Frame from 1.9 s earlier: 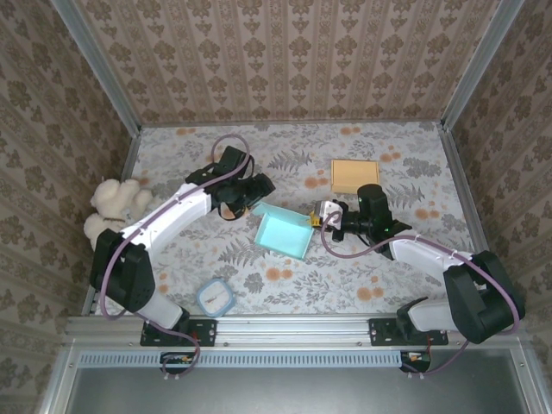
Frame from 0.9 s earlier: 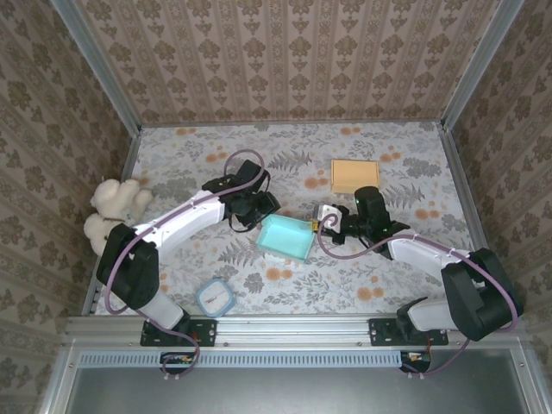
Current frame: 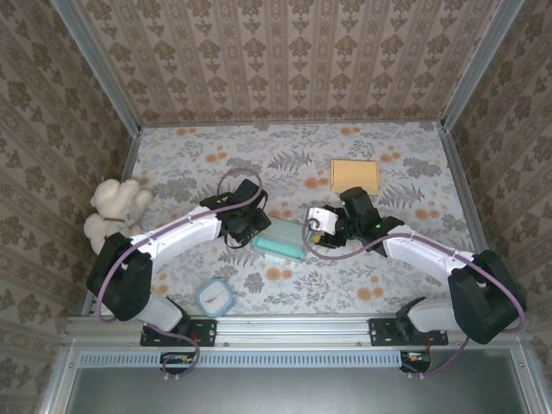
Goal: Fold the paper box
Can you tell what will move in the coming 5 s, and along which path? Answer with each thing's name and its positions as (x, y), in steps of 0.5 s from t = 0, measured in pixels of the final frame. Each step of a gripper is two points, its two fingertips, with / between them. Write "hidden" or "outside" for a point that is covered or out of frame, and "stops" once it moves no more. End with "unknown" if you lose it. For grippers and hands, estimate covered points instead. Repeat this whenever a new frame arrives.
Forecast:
robot's left gripper: (251, 234)/(263, 225) (249, 235)/(261, 226) (247, 240)/(259, 231) (242, 243)/(258, 233) (230, 248)/(249, 235) (235, 228)/(260, 220) (241, 237)/(266, 228) (239, 239)/(265, 231) (241, 244)/(267, 234) (241, 247)/(268, 238) (241, 248)/(269, 238)
robot's right gripper: (315, 236)/(319, 217) (312, 223)/(335, 203) (305, 220)/(335, 221) (293, 241)/(321, 241) (297, 245)/(325, 245) (299, 240)/(327, 239) (295, 240)/(323, 238) (295, 241)/(322, 239) stops

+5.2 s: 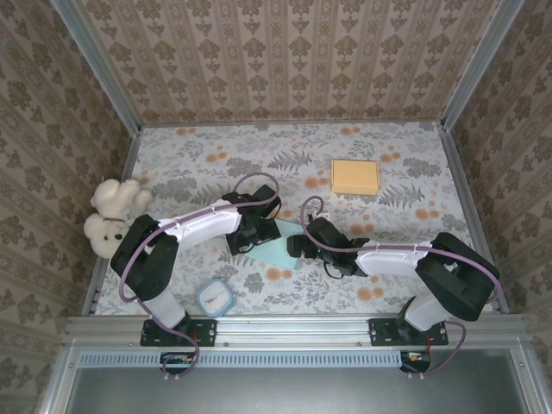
mint green paper box: (273, 242) (273, 242) (278, 242) (281, 242) (283, 242) (284, 241) stops
robot's left gripper: (242, 249)/(270, 238) (245, 251)/(271, 238) (251, 253)/(275, 239) (253, 253)/(277, 239) stops
robot's right gripper: (292, 242)/(318, 240) (292, 242)/(318, 240) (290, 241)/(315, 240) (288, 241)/(312, 240) (292, 243)/(317, 243) (296, 248)/(317, 246) (301, 259)/(316, 258) (299, 261)/(311, 260) (299, 262)/(309, 261) (300, 262)/(309, 261) (304, 258)/(312, 257)

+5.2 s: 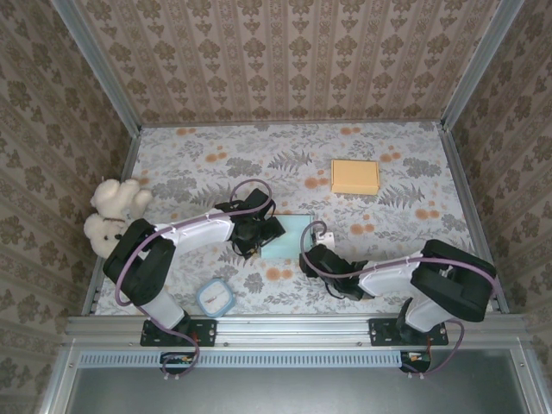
robot's left gripper: (255, 251)/(277, 237) (255, 248)/(276, 233) (254, 247)/(275, 232) (246, 246)/(271, 235) (248, 203)/(273, 199) (258, 204)/(280, 205) (266, 211)/(288, 213) (278, 216)/(298, 219) (280, 218)/(300, 221) (273, 218)/(294, 218) (259, 225)/(282, 224)
robot's right gripper: (304, 255)/(313, 254) (302, 249)/(313, 248) (302, 235)/(315, 235) (308, 229)/(317, 231) (312, 233)/(313, 233) (310, 232)/(310, 232) (310, 232)/(311, 232) (309, 231)/(310, 231) (309, 230)/(309, 230) (312, 227)/(312, 227) (313, 238)/(314, 238)

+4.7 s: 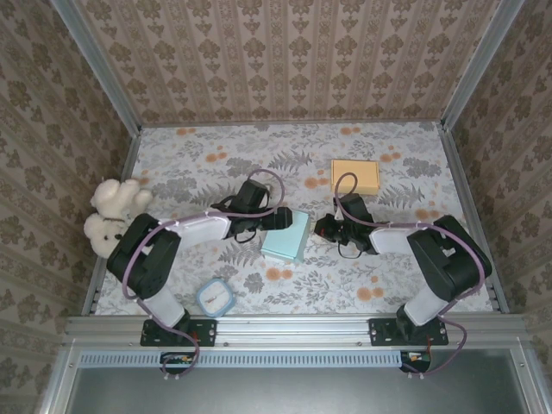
mint green paper box: (286, 235) (286, 235) (288, 233) (289, 232) (291, 231) (292, 230) (294, 230) (294, 229) (294, 224) (297, 224) (299, 224)
robot's left gripper: (265, 220)/(288, 219) (258, 233)/(281, 233) (261, 241)/(284, 241) (263, 247)/(287, 246) (268, 245)/(294, 244) (270, 242)/(295, 239) (261, 224)/(285, 222) (276, 203)/(300, 203) (289, 203)/(312, 204) (278, 198)/(301, 197) (256, 227)/(281, 219)
robot's right gripper: (315, 229)/(315, 229) (308, 250)/(308, 250) (302, 259)/(302, 259) (297, 260)/(298, 260) (298, 258)/(298, 259) (306, 251)/(306, 251) (333, 230)/(333, 230) (323, 221)/(323, 221) (317, 217)/(317, 217) (324, 219)/(326, 220) (321, 194)/(340, 196)

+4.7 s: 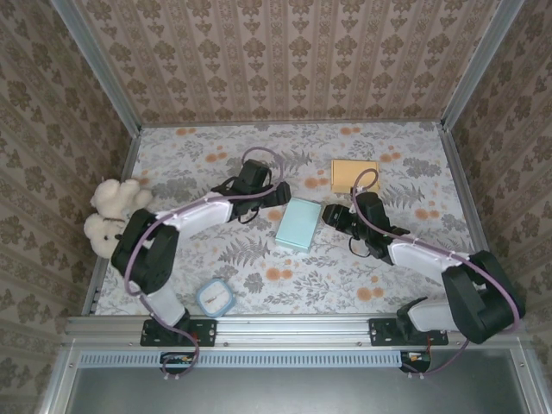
mint green paper box: (298, 224) (299, 224) (300, 224) (301, 225) (298, 223) (291, 207) (285, 188) (282, 183) stops
robot's left gripper: (260, 197)/(285, 193) (257, 241)/(282, 231) (269, 249)/(292, 235) (278, 242)/(300, 228) (271, 233)/(292, 219) (267, 210)/(289, 197) (258, 177)/(279, 164) (256, 182)/(276, 169) (246, 182)/(267, 171) (213, 178)/(241, 169) (161, 199)/(190, 187)
robot's right gripper: (325, 211)/(336, 215) (312, 190)/(331, 189) (302, 198)/(319, 197) (304, 207)/(320, 207) (306, 219)/(320, 220) (304, 209)/(318, 211) (293, 186)/(307, 189) (291, 183)/(305, 186) (302, 189)/(319, 192) (332, 189)/(361, 193) (354, 200)/(385, 206)

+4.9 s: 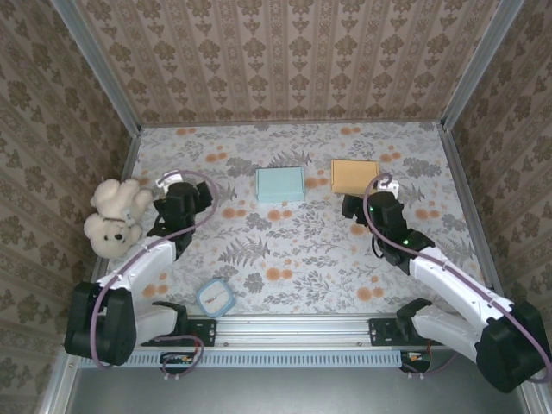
robot's left gripper: (168, 197)/(198, 186) (146, 212)/(176, 200) (153, 205)/(183, 198) (167, 193)/(197, 192) stops
robot's right gripper: (351, 197)/(383, 203) (358, 203)/(389, 209) (359, 207)/(390, 214) (358, 207)/(389, 214) (356, 202)/(387, 209) (365, 194)/(398, 199) (366, 187)/(398, 188) (366, 190)/(397, 191) (372, 187)/(403, 191) (389, 189)/(420, 198) (389, 188)/(420, 197)

